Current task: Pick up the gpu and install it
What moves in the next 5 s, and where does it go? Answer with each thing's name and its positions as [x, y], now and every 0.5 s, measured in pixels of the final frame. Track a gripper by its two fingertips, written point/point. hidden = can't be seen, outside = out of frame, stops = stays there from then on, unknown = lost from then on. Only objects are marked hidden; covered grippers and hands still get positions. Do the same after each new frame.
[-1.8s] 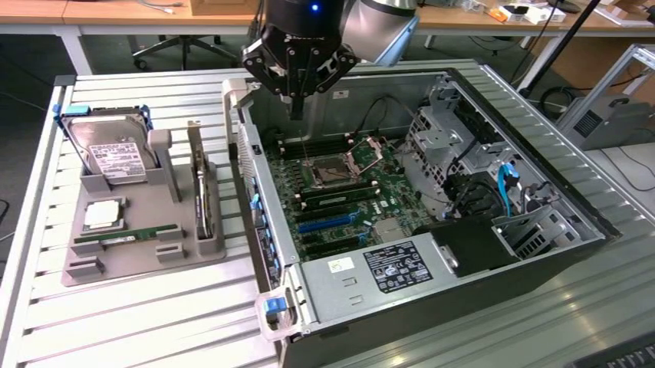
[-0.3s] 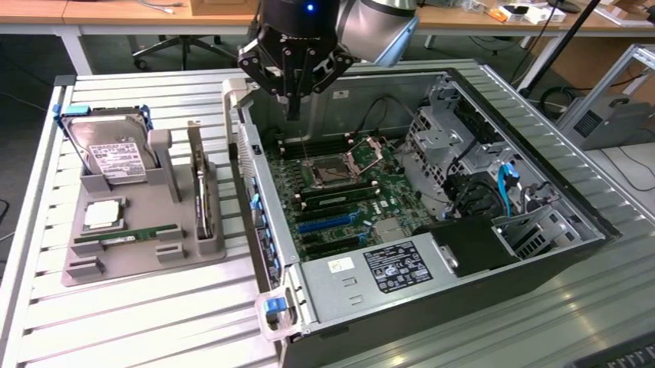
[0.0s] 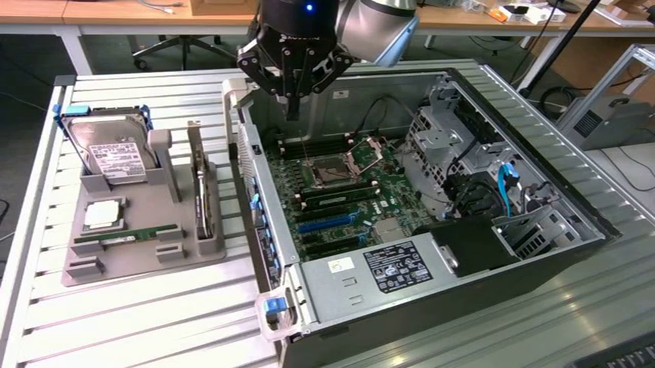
gripper: [315, 112]/[314, 112] [314, 112]/[314, 112] [314, 112]/[313, 112] [312, 112]/[312, 112] [311, 112]/[310, 112] [309, 112]/[309, 112] [308, 112]/[308, 112] [306, 112]/[306, 112] stops

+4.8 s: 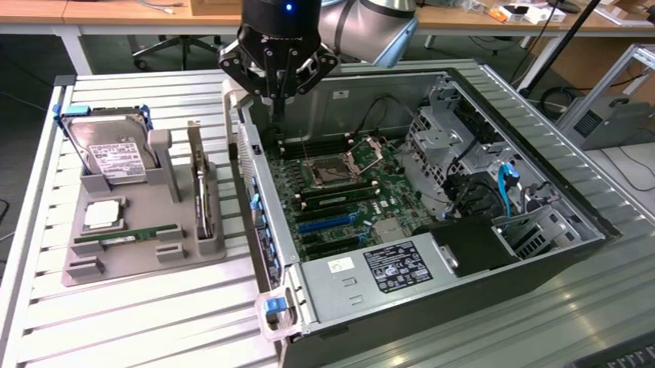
gripper: [302, 113]/[302, 113] [301, 113]/[300, 113] [300, 113]/[299, 113] [297, 113]/[297, 113] [296, 114]/[295, 114] [293, 114]/[293, 114] [292, 114]/[291, 114] [289, 114]/[288, 114] [287, 114]/[286, 114] stops

